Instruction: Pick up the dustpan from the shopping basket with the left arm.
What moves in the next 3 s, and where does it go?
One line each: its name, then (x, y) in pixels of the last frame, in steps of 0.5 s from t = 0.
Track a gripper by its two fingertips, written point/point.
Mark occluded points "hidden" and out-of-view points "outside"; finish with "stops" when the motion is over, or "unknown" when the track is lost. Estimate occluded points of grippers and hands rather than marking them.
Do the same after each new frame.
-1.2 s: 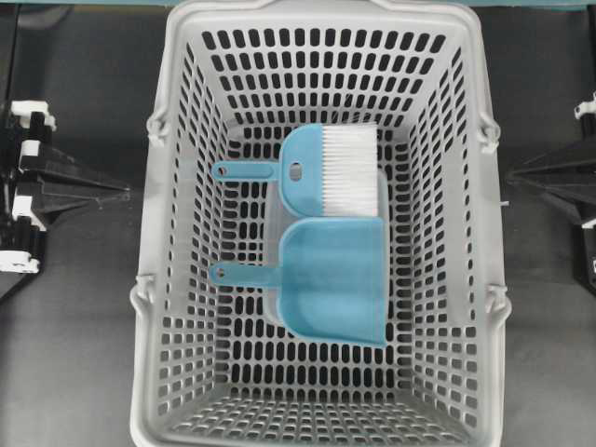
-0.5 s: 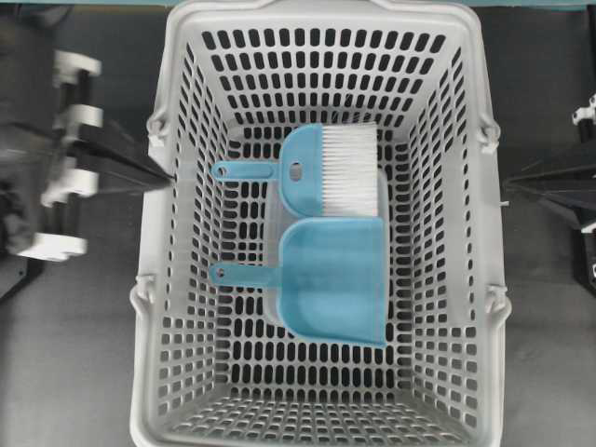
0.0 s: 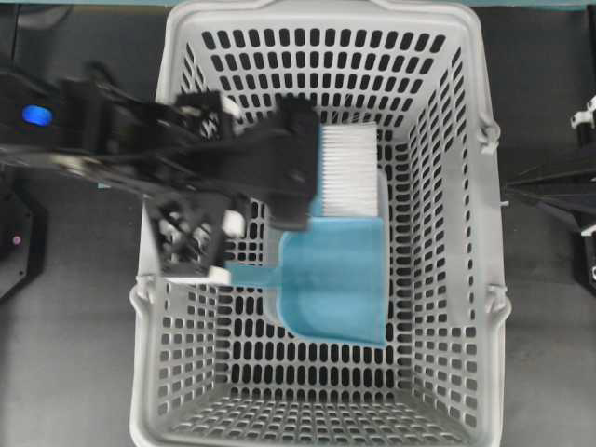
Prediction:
blue dustpan: (318, 278) (318, 278) (324, 258) (332, 232) (336, 209) (327, 195) (322, 186)
left gripper: (259, 155)/(246, 232) (259, 205)/(251, 280) (252, 204)/(246, 261) (246, 194)/(241, 229) (240, 182)/(237, 201) (238, 163)/(234, 183) (237, 153)/(233, 172)
right gripper: (505, 185)/(505, 191) (502, 189)/(502, 196) (502, 192)/(502, 198) (503, 194)/(503, 200) (504, 196)/(504, 201) stops

